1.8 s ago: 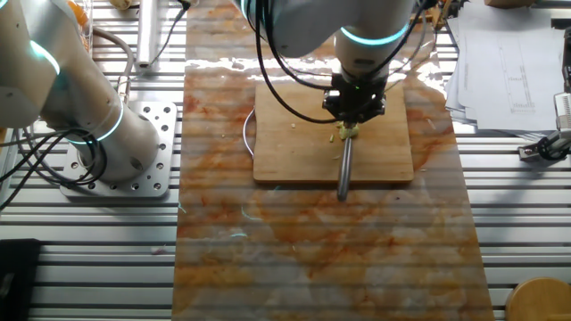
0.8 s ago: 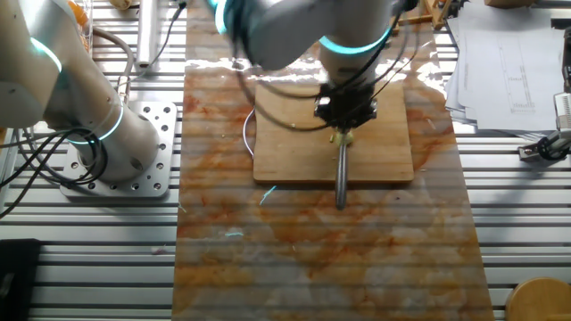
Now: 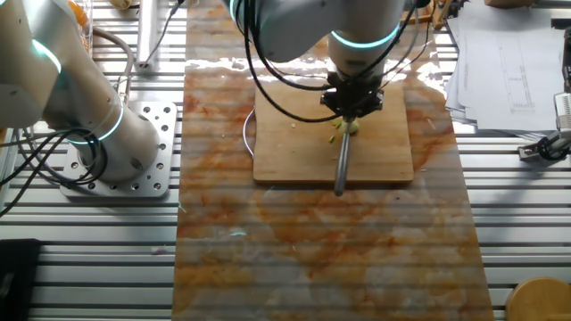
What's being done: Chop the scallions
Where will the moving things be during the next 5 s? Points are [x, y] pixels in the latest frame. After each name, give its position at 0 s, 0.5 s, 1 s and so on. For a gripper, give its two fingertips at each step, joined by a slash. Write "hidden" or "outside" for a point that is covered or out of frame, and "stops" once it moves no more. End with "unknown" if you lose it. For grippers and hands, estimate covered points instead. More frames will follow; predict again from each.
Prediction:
steel cleaver: [346, 141] [338, 152] [339, 152] [340, 151] [341, 150] [341, 148] [341, 146] [342, 144] [343, 142] stops
pale green scallions: [349, 128] [342, 137] [342, 137] [343, 137] [344, 136] [344, 134] [344, 132] stops
gripper: [349, 119]/[349, 119] [342, 132]/[343, 132] [344, 126]/[345, 126] [341, 133]/[341, 133] [342, 130]/[342, 130] [345, 126]/[345, 126] [338, 134]/[338, 134] [343, 124]/[343, 124] [346, 118]/[347, 118] stops

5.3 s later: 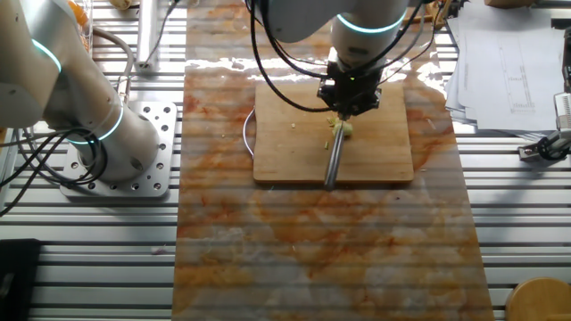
steel cleaver: [340, 137] [344, 142] [345, 143] [345, 145] [343, 150] [341, 151] [341, 146] [340, 150] [337, 160] [334, 157] [335, 153]
pale green scallions: [343, 128] [343, 129] [343, 129] [343, 130] [342, 133] [342, 134] [342, 134] [341, 137] [337, 142] [335, 140] [337, 136]
gripper: [344, 118]/[344, 118] [347, 121]/[347, 121] [347, 123]/[348, 123] [348, 126]/[348, 126] [340, 135]/[341, 135] [348, 123]/[349, 123] [349, 121]/[350, 121] [342, 136]/[343, 136] [338, 141]/[338, 141] [338, 136]/[338, 136] [339, 133]/[340, 133]

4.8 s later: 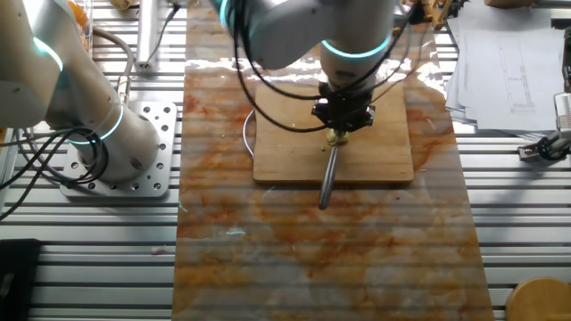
steel cleaver: [335, 153] [333, 152] [332, 139] [328, 130] [322, 124] [320, 120] [318, 119] [317, 118] [317, 113] [318, 115] [320, 122]
gripper: [340, 133]/[341, 133] [339, 132]/[339, 132] [341, 119]/[342, 119] [342, 119]/[342, 119] [338, 120]/[338, 120] [333, 121]/[333, 122] [330, 122]/[330, 123] [330, 122]/[330, 123] [331, 117]/[331, 118] [330, 124]/[330, 125] [330, 126]/[330, 126]

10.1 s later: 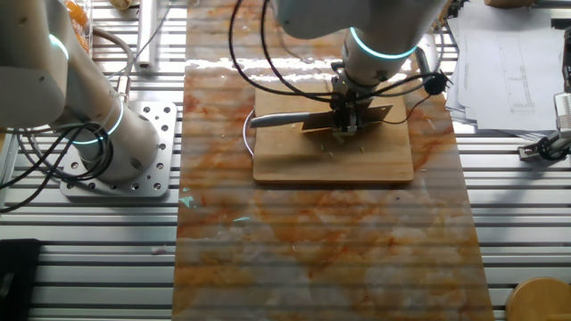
steel cleaver: [325, 119] [319, 116] [317, 108] [323, 111] [323, 112] [317, 114] [321, 127] [323, 131] [324, 128] [319, 119] [325, 123]

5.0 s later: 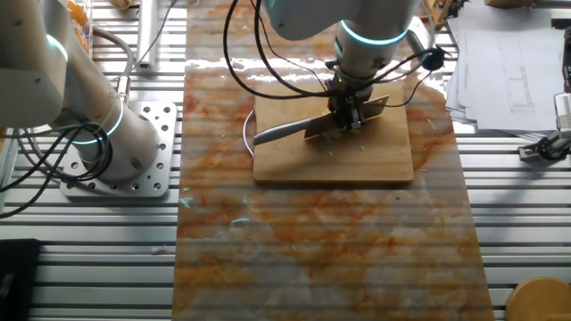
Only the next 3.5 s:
steel cleaver: [325, 123] [322, 117] [321, 114] [320, 111] [319, 109] [315, 106] stops
gripper: [337, 126]/[337, 127] [333, 120]/[334, 121] [331, 116]/[331, 116] [332, 120]/[333, 120] [332, 114]/[332, 114] [328, 111]/[328, 111] stops

